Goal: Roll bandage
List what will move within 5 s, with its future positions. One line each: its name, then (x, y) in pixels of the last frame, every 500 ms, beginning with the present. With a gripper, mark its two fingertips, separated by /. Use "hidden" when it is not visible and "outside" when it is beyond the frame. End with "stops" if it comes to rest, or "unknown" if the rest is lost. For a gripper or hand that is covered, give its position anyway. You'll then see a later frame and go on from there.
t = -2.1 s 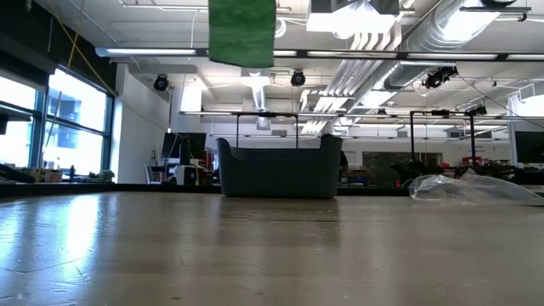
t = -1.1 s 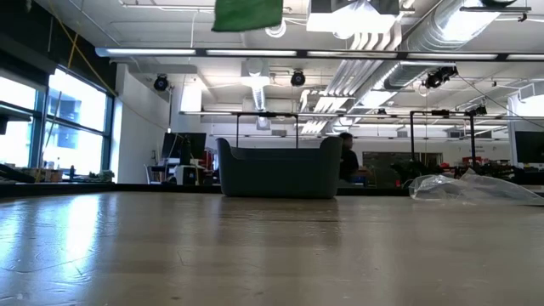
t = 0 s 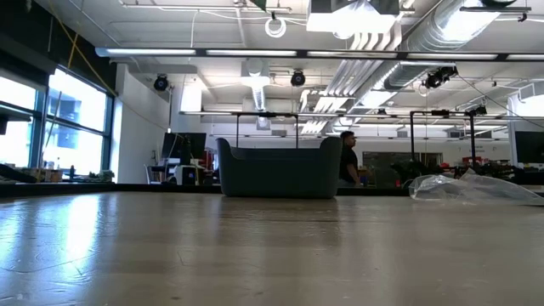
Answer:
green bandage: (258, 3) (256, 7) (266, 14) (265, 18) (252, 12) hidden hidden hidden hidden (293, 4) hidden

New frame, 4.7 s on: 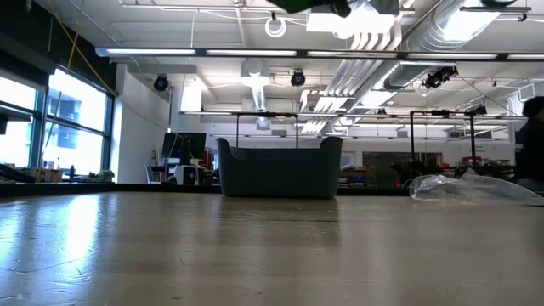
green bandage: (293, 4) hidden (206, 5) hidden hidden hidden hidden hidden hidden hidden hidden

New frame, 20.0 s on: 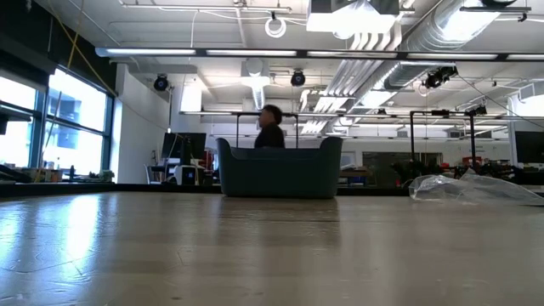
green bandage: hidden hidden hidden hidden (264, 6) (263, 43) (263, 105) (262, 167) (263, 171) (265, 161) (267, 151)
right gripper: outside outside outside outside outside outside outside (282, 137)/(277, 167) (282, 126)/(278, 157) (282, 113)/(279, 145) (282, 100)/(280, 133)

